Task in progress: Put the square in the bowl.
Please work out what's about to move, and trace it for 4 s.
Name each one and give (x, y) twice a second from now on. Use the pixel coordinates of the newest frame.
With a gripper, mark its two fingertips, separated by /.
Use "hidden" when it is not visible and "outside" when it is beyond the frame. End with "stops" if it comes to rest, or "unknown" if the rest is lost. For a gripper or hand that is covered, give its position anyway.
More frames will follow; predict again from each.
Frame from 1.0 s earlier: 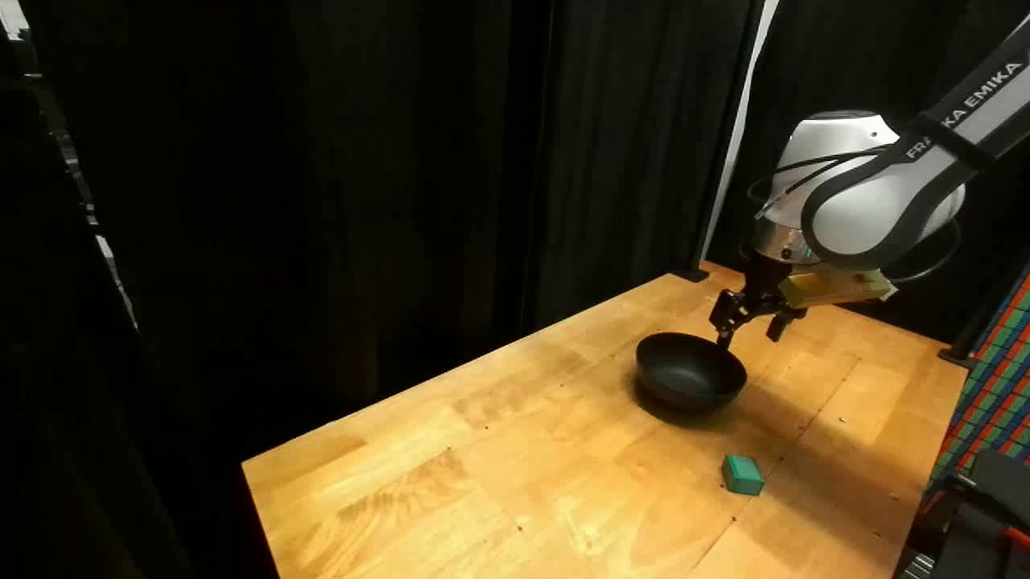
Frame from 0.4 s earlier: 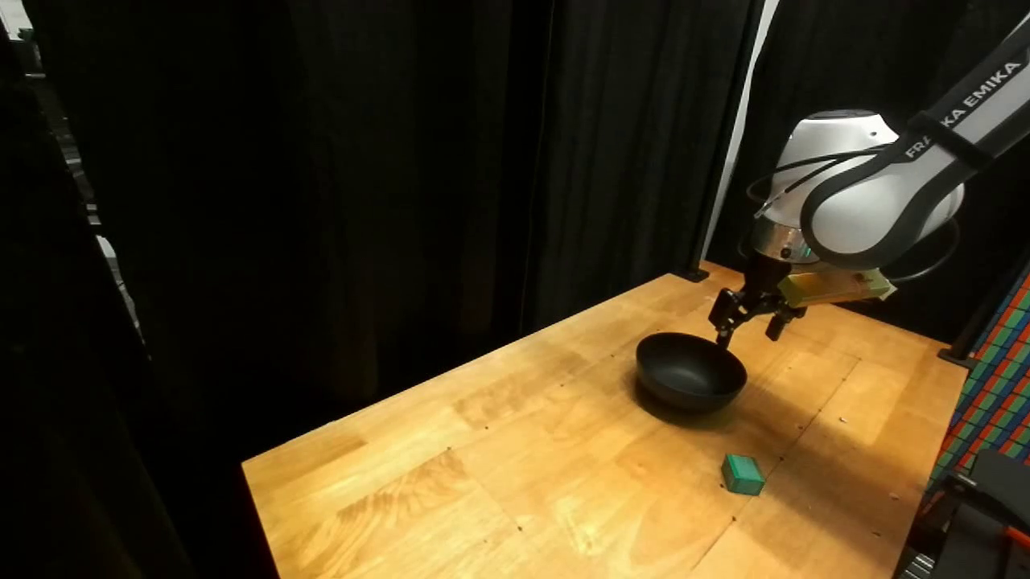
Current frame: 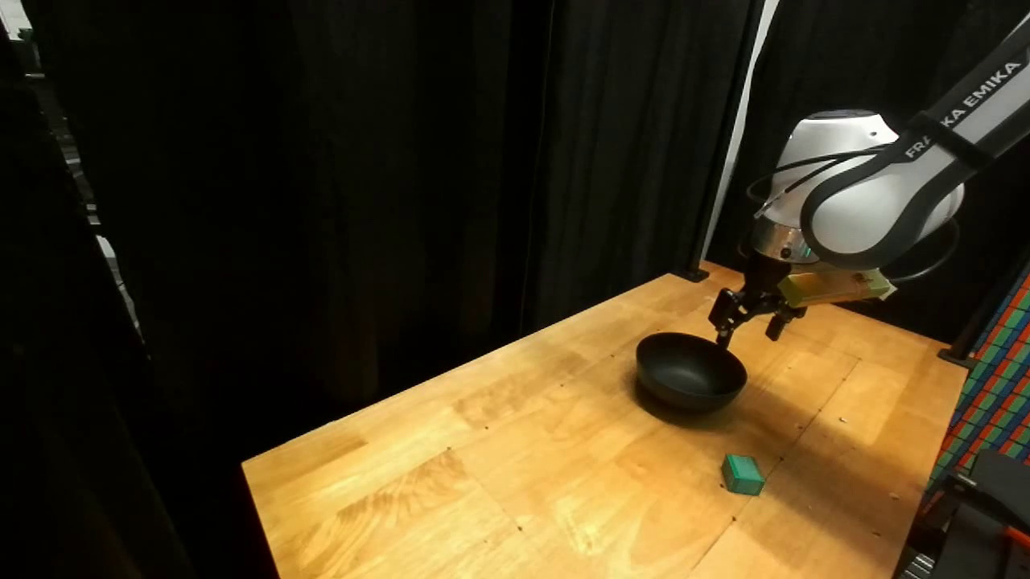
green cube: (742, 474) (742, 474) (742, 474) (742, 474) (743, 475) (750, 474) (755, 441) (763, 365) (740, 328)
gripper: (770, 338)/(724, 346) (773, 347)/(725, 354) (798, 390)/(745, 397) (796, 440)/(741, 447) (773, 459)/(721, 468) (765, 479)/(731, 486) (762, 442)/(739, 446) (773, 368)/(752, 372) (744, 333)/(723, 338)

